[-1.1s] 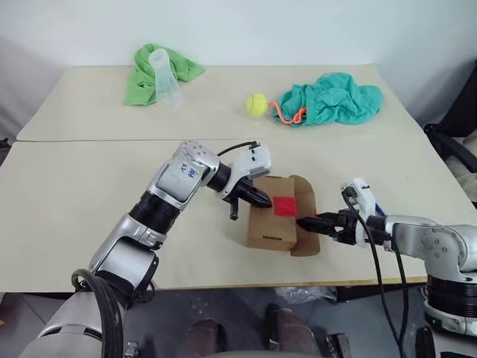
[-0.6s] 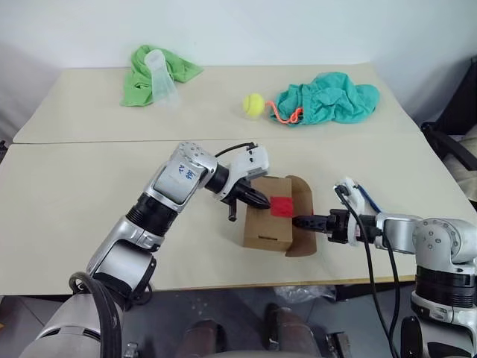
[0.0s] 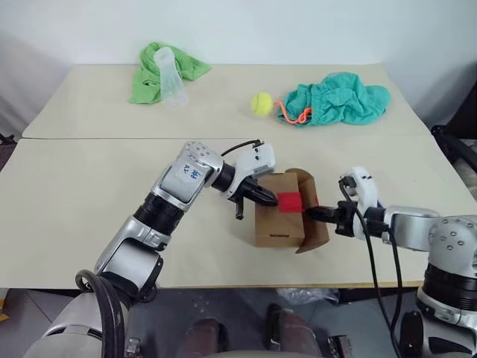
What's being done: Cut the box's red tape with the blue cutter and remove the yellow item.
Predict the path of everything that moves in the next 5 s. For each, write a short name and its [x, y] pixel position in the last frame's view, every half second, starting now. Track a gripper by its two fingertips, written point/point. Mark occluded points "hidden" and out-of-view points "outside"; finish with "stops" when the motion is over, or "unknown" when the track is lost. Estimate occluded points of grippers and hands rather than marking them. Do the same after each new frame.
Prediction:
cardboard box with red tape: [290, 210] [312, 190] [309, 186] [310, 187] [312, 190] [310, 200] [303, 207] [307, 200] [315, 194] [319, 193] [319, 193]
left gripper: [277, 204]/[278, 201] [279, 194]/[280, 191] [271, 175]/[272, 172] [308, 186]/[310, 183] [297, 191]/[299, 187] [269, 200]/[271, 196] [248, 212]/[251, 209] [250, 211]/[252, 208] [254, 189]/[253, 180] [266, 165]/[263, 144] [285, 200]/[293, 173]
right gripper: [305, 213]/[306, 210] [329, 180]/[331, 177] [324, 169]/[325, 166] [326, 171]/[327, 168] [333, 178]/[335, 175] [346, 198]/[347, 194] [331, 209]/[332, 206] [322, 204]/[323, 201] [341, 190]/[356, 178] [369, 180]/[402, 151] [360, 193]/[395, 158]

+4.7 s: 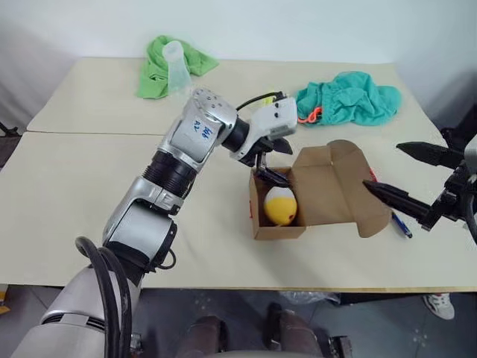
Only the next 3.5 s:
cardboard box with red tape: [319, 193] [319, 193] [319, 195] [315, 198] [310, 199] stops
yellow and white plush egg: [282, 205] [281, 206] [285, 199] [280, 148] [204, 143] [162, 163] [170, 156] [174, 150]
left gripper: [289, 185]/[293, 154] [282, 209]/[292, 187] [286, 204]/[294, 190] [282, 148]/[283, 137] [208, 143]/[206, 133] [163, 162]/[146, 147] [195, 195]/[178, 166] [213, 218]/[199, 183]
right gripper: [363, 181]/[396, 145] [359, 200]/[394, 166] [361, 202]/[397, 166] [363, 186]/[396, 148] [344, 177]/[362, 136] [326, 173]/[333, 132] [346, 185]/[357, 150] [380, 215]/[397, 186]

